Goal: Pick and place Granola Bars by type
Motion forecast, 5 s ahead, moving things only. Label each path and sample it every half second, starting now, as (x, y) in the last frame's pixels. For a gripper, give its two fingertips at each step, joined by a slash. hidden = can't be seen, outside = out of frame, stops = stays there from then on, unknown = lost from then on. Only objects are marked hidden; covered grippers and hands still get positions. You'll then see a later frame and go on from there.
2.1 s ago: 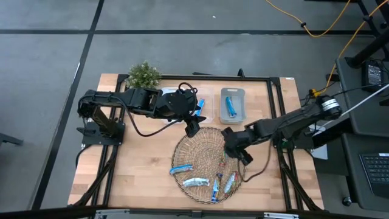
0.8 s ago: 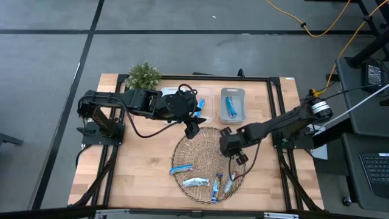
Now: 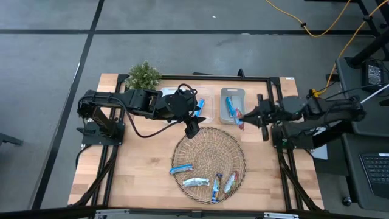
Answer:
blue and red granola bar: (239, 119) (226, 93) (214, 86) (210, 95) (206, 105) (203, 111) stops
robot's left gripper: (201, 109)/(205, 118) (201, 108)/(205, 117) (201, 108)/(205, 117) (201, 108)/(205, 116) (201, 107)/(205, 116) (198, 111)/(203, 120) (197, 109)/(201, 118) (197, 111)/(201, 120) (198, 113)/(201, 123) stops
robot's right gripper: (239, 119)/(239, 119) (226, 94)/(226, 94) (214, 86)/(214, 86) (203, 98)/(203, 97) (203, 98)/(204, 95) (232, 92)/(233, 88) (265, 126)/(263, 121) (266, 175)/(262, 170) (251, 182)/(247, 178) (245, 181)/(238, 173) (238, 182)/(230, 173)

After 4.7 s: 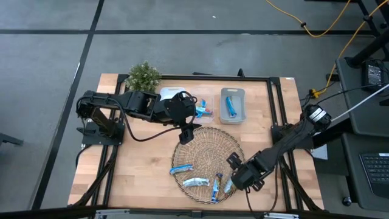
red and green granola bar: (230, 182) (230, 182) (230, 182) (230, 181) (232, 163) (236, 134) (239, 105) (222, 83) (210, 77) (202, 88) (201, 97)
robot's left gripper: (198, 115)/(201, 125) (198, 115)/(201, 125) (198, 115)/(202, 125) (198, 115)/(202, 124) (198, 115)/(202, 125) (198, 115)/(202, 124) (198, 114)/(202, 124) (198, 112)/(202, 121) (197, 109)/(202, 118) stops
robot's right gripper: (242, 179)/(234, 170) (239, 182)/(231, 174) (239, 180)/(232, 172) (235, 175)/(233, 174) (234, 172)/(234, 172) (240, 146)/(240, 145) (247, 109)/(247, 109) (230, 89)/(230, 88) (220, 81)/(220, 81) (211, 90)/(211, 90) (209, 92)/(210, 88)

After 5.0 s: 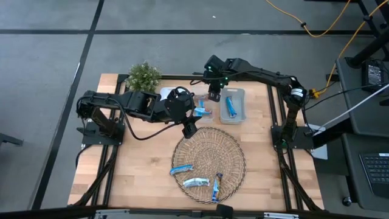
blue and pink granola bar: (182, 168) (182, 168) (182, 168) (182, 168) (182, 168) (182, 168) (180, 168) (177, 167) (175, 167) (175, 136) (174, 105)
robot's left gripper: (196, 108)/(201, 117) (193, 120)/(196, 129) (182, 136)/(184, 146) (181, 140)/(183, 150) (180, 155)/(181, 164) (181, 160)/(184, 170) (185, 164)/(186, 175) (184, 164)/(185, 174) (178, 166)/(178, 167) (184, 139)/(184, 139) (179, 107)/(179, 107)
robot's right gripper: (209, 92)/(210, 88) (219, 92)/(220, 87) (244, 100)/(244, 93) (236, 122)/(236, 115) (238, 125)/(238, 118) (240, 125)/(240, 118) (241, 127)/(240, 120) stops

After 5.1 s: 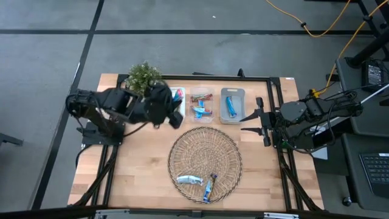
blue and pink granola bar: (174, 99) (185, 64) (204, 87) (204, 92) (206, 98) stops
robot's left gripper: (180, 101)/(180, 102) (193, 66)/(193, 66) (207, 84)/(208, 84) (207, 90)/(208, 91) (204, 85)/(209, 91) (191, 111)/(193, 121) (185, 146)/(185, 157) (181, 167)/(179, 177) (185, 174)/(182, 183) (189, 178)/(186, 186) (188, 177)/(187, 182)

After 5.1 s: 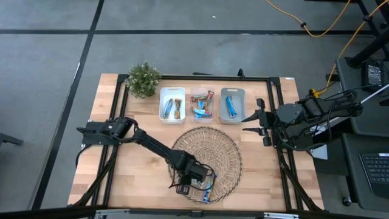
pale blue and white granola bar: (190, 180) (190, 173) (173, 145) (172, 130) (176, 89) (177, 72) (175, 89) (173, 101) (172, 104) stops
robot's left gripper: (188, 178)/(187, 181) (185, 176)/(185, 177) (178, 148)/(178, 148) (175, 134)/(175, 134) (180, 99)/(180, 100) (175, 69)/(175, 69) (175, 94)/(176, 94) (173, 97)/(177, 99) (177, 101)/(182, 105) (174, 103)/(179, 108) (171, 110)/(176, 115)
robot's right gripper: (243, 129)/(242, 123) (243, 129)/(242, 123) (243, 129)/(242, 123) (241, 123)/(241, 116) (240, 123)/(240, 116) (239, 122)/(238, 115) (238, 119)/(238, 112) (239, 122)/(238, 115) (243, 135)/(240, 128) (241, 165)/(232, 155) (224, 176)/(214, 168)

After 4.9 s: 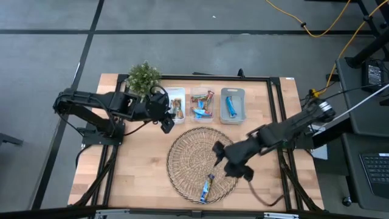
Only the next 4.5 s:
blue and brown granola bar: (207, 189) (207, 189) (207, 189) (207, 186) (227, 136) (247, 86) (252, 64) (234, 84) (236, 85) (232, 100)
robot's right gripper: (226, 175)/(215, 166) (215, 186)/(205, 180) (212, 185)/(204, 180) (211, 180)/(210, 179) (212, 150)/(211, 148) (244, 96)/(245, 95) (257, 63)/(258, 62) (239, 90)/(240, 89) (241, 92)/(242, 91) (239, 95)/(242, 92)

